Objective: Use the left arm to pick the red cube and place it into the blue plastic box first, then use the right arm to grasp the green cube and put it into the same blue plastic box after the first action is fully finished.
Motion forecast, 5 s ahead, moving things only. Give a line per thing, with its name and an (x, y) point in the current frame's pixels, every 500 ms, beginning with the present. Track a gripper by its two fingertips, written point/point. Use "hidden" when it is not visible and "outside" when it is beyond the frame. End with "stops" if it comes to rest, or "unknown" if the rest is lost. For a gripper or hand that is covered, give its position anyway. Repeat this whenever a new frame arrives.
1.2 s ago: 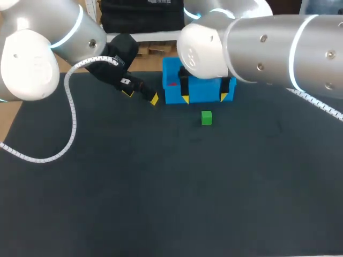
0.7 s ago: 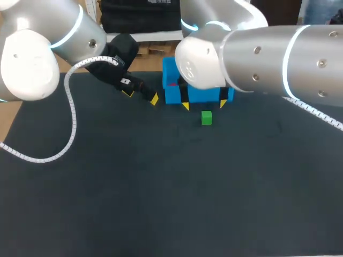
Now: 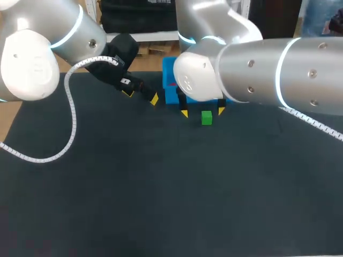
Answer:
green cube: (206, 118) (206, 118) (206, 118) (206, 118) (207, 116) (208, 115) (208, 112) (211, 102) (213, 91) (216, 78) (220, 70)
robot's right gripper: (189, 116)/(218, 114) (191, 120)/(220, 117) (192, 122)/(220, 119) (192, 123)/(219, 120) (194, 125)/(217, 122) (202, 125)/(211, 124) (204, 119)/(214, 118) (206, 108)/(216, 107) (207, 98)/(217, 97) (210, 85)/(220, 85) (214, 76)/(224, 75)

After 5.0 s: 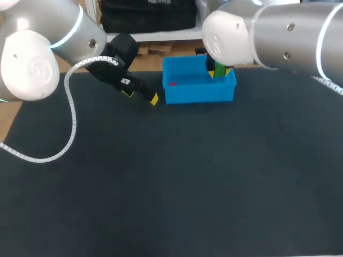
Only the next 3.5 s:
green cube: (220, 70) (220, 60) (219, 56) (218, 51) hidden hidden hidden hidden
robot's right gripper: (214, 76)/(224, 75) (214, 67)/(224, 65) (214, 62)/(224, 60) (214, 55)/(224, 53) (213, 53)/(223, 51) (213, 53)/(223, 51) (213, 55)/(222, 53) (212, 58)/(221, 56)

